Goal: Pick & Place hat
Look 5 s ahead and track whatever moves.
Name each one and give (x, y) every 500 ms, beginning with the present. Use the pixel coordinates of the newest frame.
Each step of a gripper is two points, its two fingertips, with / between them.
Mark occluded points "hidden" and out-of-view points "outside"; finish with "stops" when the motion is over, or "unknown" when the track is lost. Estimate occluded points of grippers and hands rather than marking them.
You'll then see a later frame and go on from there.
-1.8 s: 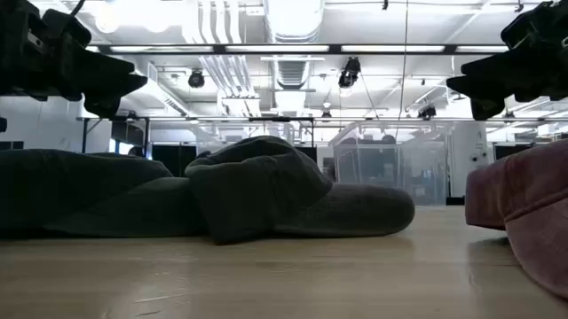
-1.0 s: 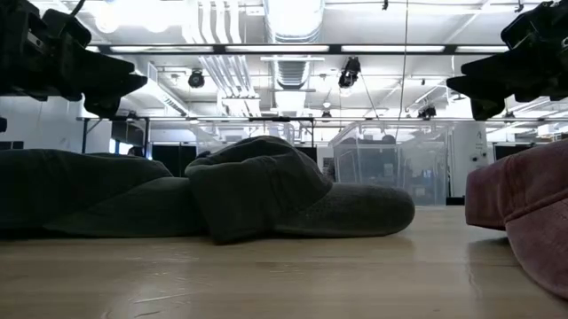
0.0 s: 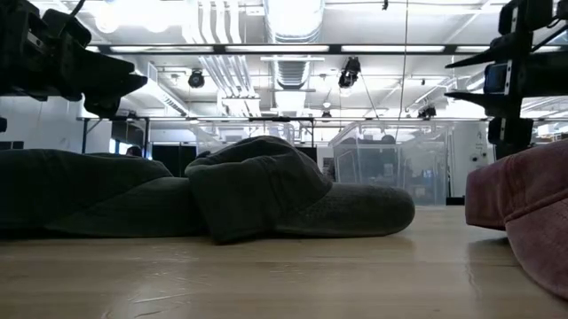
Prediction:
maroon baseball cap: (543, 213) (543, 213) (543, 213) (543, 213) (543, 213) (543, 213) (564, 197) stops
robot's right gripper: (445, 70)/(444, 93) (446, 32)/(442, 55) outside/(471, 6) outside outside outside outside outside outside outside (414, 101)/(450, 113)

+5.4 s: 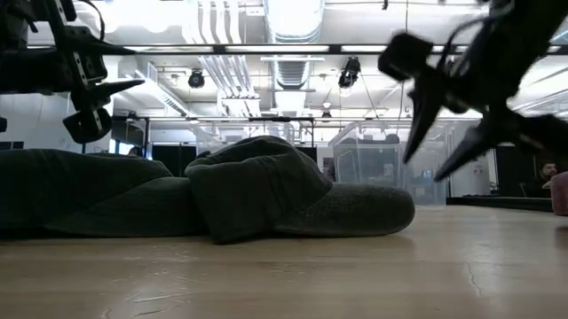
gray baseball cap: (291, 192) (283, 182) (234, 189) (163, 191) (121, 177) (237, 78) (367, 73) (396, 133) (384, 156) stops
dark green baseball cap: (89, 194) (89, 194) (67, 195) (40, 194) (18, 194) (19, 194) (20, 194) (20, 194) (20, 194) (20, 194) (30, 196)
robot's left gripper: (138, 74)/(133, 49) (139, 73)/(133, 48) (142, 75)/(137, 51) (142, 79)/(138, 55) (139, 35)/(131, 8) (145, 32)/(138, 6) (148, 39)/(141, 13) (145, 48)/(139, 23) (114, 61)/(106, 32) outside outside
robot's right gripper: (406, 165)/(432, 181) (384, 202)/(400, 220) (333, 170)/(346, 189) (240, 180)/(251, 197) (233, 158)/(233, 158) outside (399, 3)/(399, 3) (390, 66)/(391, 66) (369, 30)/(384, 36) outside (248, 68)/(281, 98)

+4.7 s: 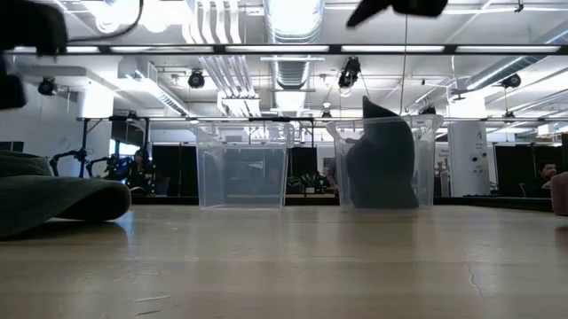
gray baseball cap: (382, 158) (382, 158) (382, 158) (382, 158) (382, 158) (386, 162) (390, 166) (394, 168) (398, 168) (401, 168) (404, 167)
dark green baseball cap: (20, 194) (37, 197) (49, 198) (103, 152) (164, 111) (254, 91) (344, 71) (399, 68) (403, 93) (406, 118) (407, 133)
clear plastic bin: (385, 162) (385, 162) (385, 162) (385, 162) (385, 162) (387, 162) (389, 162) (391, 162) (395, 162) (400, 162) (402, 162)
robot's left gripper: outside outside outside (12, 117)/(5, 98) outside outside outside stops
robot's right gripper: outside/(346, 28) (198, 127)/(233, 155) (111, 159)/(144, 197) (99, 109)/(113, 132) (263, 3)/(263, 4) outside (402, 28)/(402, 28) (384, 15)/(384, 15) (370, 74)/(370, 74) (415, 113)/(415, 113) (393, 80)/(406, 88)

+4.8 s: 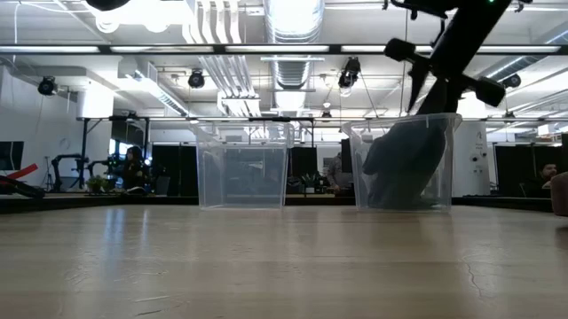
maroon baseball cap: (566, 194) (566, 194) (566, 194) (566, 196) (562, 205) (458, 203) (341, 197) (309, 197) (308, 197) (306, 197) (302, 197)
robot's left gripper: outside outside outside outside outside outside (121, 65)/(121, 50) (154, 124)/(159, 112) (150, 166)/(166, 136) (162, 167)/(178, 137) (184, 184)/(201, 154)
robot's right gripper: (409, 113)/(417, 117) (402, 64)/(421, 72) (546, 65)/(566, 76) outside outside (423, 200)/(461, 217) (256, 101)/(275, 122) (297, 144)/(322, 159) (237, 170)/(264, 192) (299, 131)/(324, 142) (274, 175)/(300, 189)

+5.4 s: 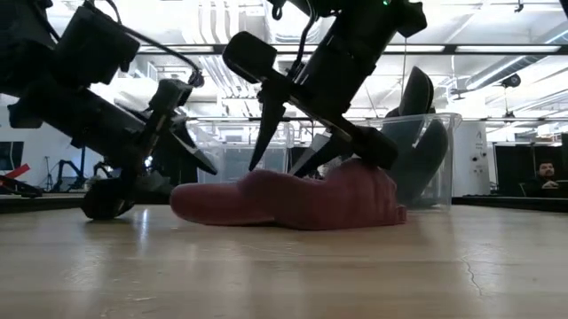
maroon baseball cap: (295, 198) (279, 192) (293, 18) (271, 69) (249, 121) (244, 153) (241, 169) stops
robot's left gripper: (205, 181)/(220, 150) (219, 137)/(220, 134) outside outside (219, 52)/(219, 52) (232, 93)/(234, 91) (214, 42)/(222, 26) outside (181, 18)/outside (162, 27)/outside (157, 31)/(142, 11)
robot's right gripper: (252, 168)/(278, 184) (229, 104)/(252, 127) outside outside outside outside outside outside outside/(373, 14) (415, 43)/(410, 66) (435, 108)/(430, 126)

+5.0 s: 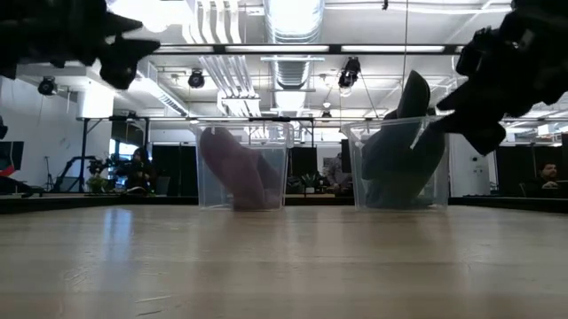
robot's left gripper: (157, 31)/(142, 11) (137, 59)/(121, 44) (137, 69)/(121, 51) stops
robot's right gripper: (435, 108)/(430, 126) (446, 135)/(440, 150) (447, 138)/(441, 153) (447, 139)/(441, 153) (466, 54)/(447, 72) (493, 62)/(467, 74) (491, 48)/(467, 65) stops

